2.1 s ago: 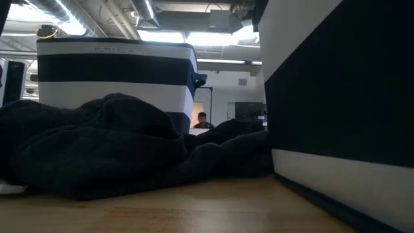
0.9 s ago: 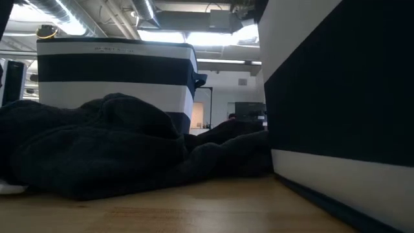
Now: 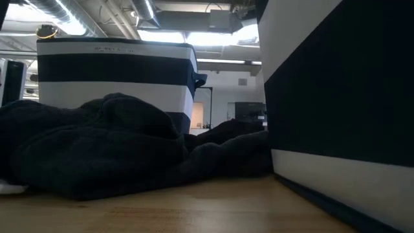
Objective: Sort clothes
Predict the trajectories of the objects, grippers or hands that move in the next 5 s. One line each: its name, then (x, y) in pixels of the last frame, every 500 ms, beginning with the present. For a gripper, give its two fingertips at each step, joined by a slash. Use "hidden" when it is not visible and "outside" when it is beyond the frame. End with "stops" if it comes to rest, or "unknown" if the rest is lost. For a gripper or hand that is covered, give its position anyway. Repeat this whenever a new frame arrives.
robot's left gripper: outside outside outside (97, 79)/(87, 66) (72, 73)/(61, 60) (52, 65)/(33, 49) (52, 65)/(32, 51) (52, 68)/(32, 55) stops
robot's right gripper: (312, 93)/(312, 94) (311, 91)/(311, 92) (309, 63)/(309, 64) (288, 39)/(288, 40) (224, 15)/(224, 16) (170, 19)/(171, 21) (145, 61)/(146, 63) (144, 103)/(146, 107) (166, 148)/(168, 148) (160, 149)/(162, 149) (158, 123)/(158, 123)

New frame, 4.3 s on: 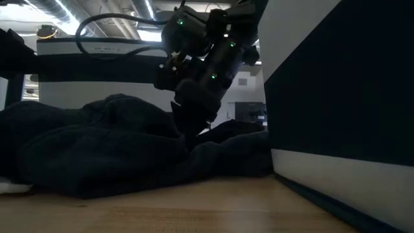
navy blue garment: (122, 149) (122, 149) (122, 149) (123, 149) (129, 144) (130, 127) (127, 120) (124, 115) (123, 115) stops
black garment: (204, 138) (204, 138) (204, 138) (204, 138) (193, 127) (150, 79) (152, 55) (156, 28) hidden hidden hidden
heather gray garment: (6, 168) (6, 168) (6, 168) (7, 165) (10, 155) (21, 165) stops
robot's left gripper: (52, 68)/(32, 55) (52, 68)/(32, 55) (51, 69)/(31, 55) (51, 69)/(31, 55) (51, 69)/(31, 55) (51, 69)/(31, 55) (48, 73)/(29, 56) (56, 80)/(44, 67) stops
robot's right gripper: (162, 153)/(165, 152) (157, 129)/(157, 129) (162, 129)/(165, 130) (157, 151)/(160, 150) (160, 140)/(161, 140) (152, 37)/(152, 38) (145, 12)/(145, 12) outside outside outside outside

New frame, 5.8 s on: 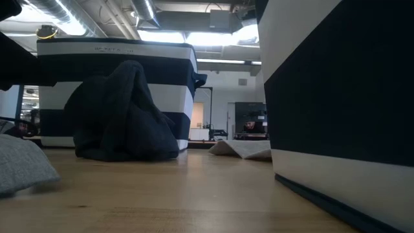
navy blue garment: (121, 116) (121, 116) (121, 116) (121, 116) (121, 116) (121, 121) (122, 132) (128, 132) (134, 131) (143, 119) (160, 61)
robot's right gripper: outside outside outside outside/(162, 5) (133, 50)/(148, 61) (128, 91)/(142, 97) (119, 140)/(135, 137) (125, 155)/(137, 151) (140, 156)/(142, 155) (143, 123)/(144, 123) (159, 43)/(160, 43)

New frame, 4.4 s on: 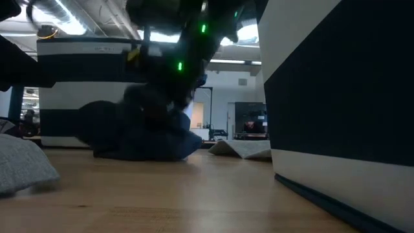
navy blue garment: (139, 131) (156, 72) (174, 14) hidden hidden hidden hidden hidden hidden hidden hidden
robot's right gripper: (142, 138)/(143, 137) (155, 61)/(155, 61) outside outside outside outside outside outside outside (223, 35)/(237, 41) (223, 92)/(235, 92)

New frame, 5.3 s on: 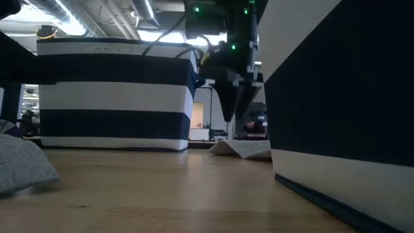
light gray cloth: (247, 150) (247, 151) (244, 151) (231, 141) (198, 105) (198, 61) (204, 30) (245, 6) hidden hidden hidden
robot's right gripper: (225, 117)/(236, 115) (229, 144)/(240, 140) (232, 159)/(238, 157) (218, 143)/(219, 143) (193, 70)/(193, 70) (188, 13)/(188, 13) outside outside outside outside outside

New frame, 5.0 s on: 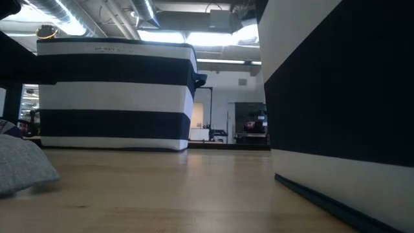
gray and purple sock: (7, 131) (7, 131) (7, 131) (7, 131) (6, 132) (3, 133) (1, 133) (19, 135) (36, 138) stops
robot's left gripper: (57, 78)/(45, 66) (57, 78)/(45, 66) (57, 78)/(45, 66) (57, 78)/(45, 66) (64, 79)/(52, 69) (5, 96)/outside outside outside (11, 135)/outside outside outside
robot's right gripper: outside outside outside outside outside (90, 38)/(101, 43) (62, 79)/(76, 80) (56, 91)/(71, 93) (39, 83)/(57, 88) (27, 95)/(49, 100) (33, 132)/(64, 131)

